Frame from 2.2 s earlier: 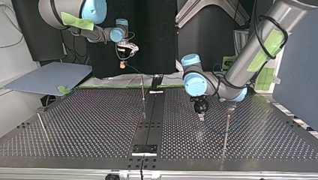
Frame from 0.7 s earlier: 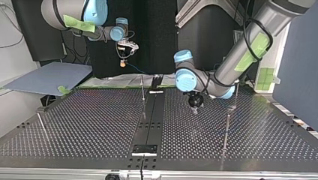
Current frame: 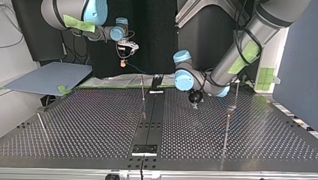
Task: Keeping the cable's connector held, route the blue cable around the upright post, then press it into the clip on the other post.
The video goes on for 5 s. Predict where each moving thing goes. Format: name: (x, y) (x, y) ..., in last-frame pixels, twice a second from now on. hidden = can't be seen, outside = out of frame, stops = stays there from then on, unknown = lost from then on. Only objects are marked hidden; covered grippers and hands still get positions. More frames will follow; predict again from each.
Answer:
robot's left gripper: (197, 104) (194, 103) (188, 96) (184, 87) (182, 82) (178, 76) (174, 76) (174, 72) (170, 73) (166, 70) (160, 70)
robot's right gripper: (124, 63) (124, 63) (124, 63) (125, 63) (125, 63) (126, 63) (127, 63) (129, 67) (130, 67) (130, 68) (131, 69)

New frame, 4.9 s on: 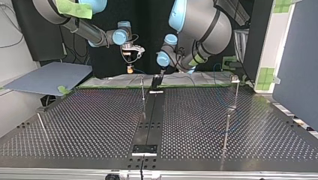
robot's left gripper: (162, 70) (155, 72) (150, 72) (153, 72) (154, 70) (157, 71) (160, 72) (159, 73) (156, 72) stops

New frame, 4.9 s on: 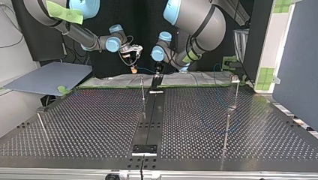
robot's left gripper: (157, 72) (159, 70) (159, 68) (158, 67) (157, 68) (155, 68) (152, 67) (155, 70) (155, 71) (155, 70) (158, 71)

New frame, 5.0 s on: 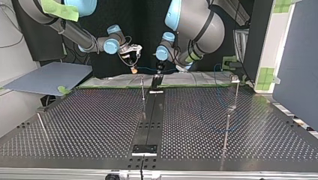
robot's left gripper: (158, 71) (160, 71) (163, 74) (160, 69) (156, 68) (151, 73) (150, 73) (149, 74) (150, 76) (150, 78) (148, 84)
robot's right gripper: (135, 69) (135, 69) (132, 70) (127, 69) (123, 70) (124, 72) (121, 78) (121, 78) (120, 78) (119, 78) (118, 80)

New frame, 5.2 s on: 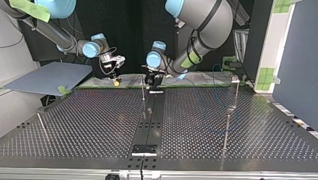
robot's left gripper: (147, 87) (149, 89) (151, 91) (152, 87) (152, 78) (151, 69) (147, 71) (146, 73) (146, 73) (146, 73) (143, 74)

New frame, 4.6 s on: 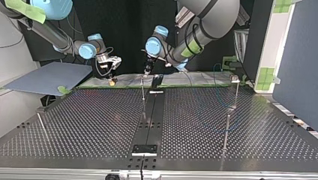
blue cable with connector: (196, 96) (196, 96) (196, 96) (196, 96) (196, 96) (196, 96) (195, 96) (194, 96) (192, 95) (186, 96) (181, 97)
robot's left gripper: (145, 73) (143, 74) (144, 73) (146, 70) (147, 68) (147, 64) (148, 53) (156, 45) (160, 40) (163, 37) (162, 40)
robot's right gripper: (113, 81) (113, 81) (113, 81) (113, 81) (113, 81) (113, 81) (112, 81) (111, 80) (104, 81) (93, 86) (88, 91)

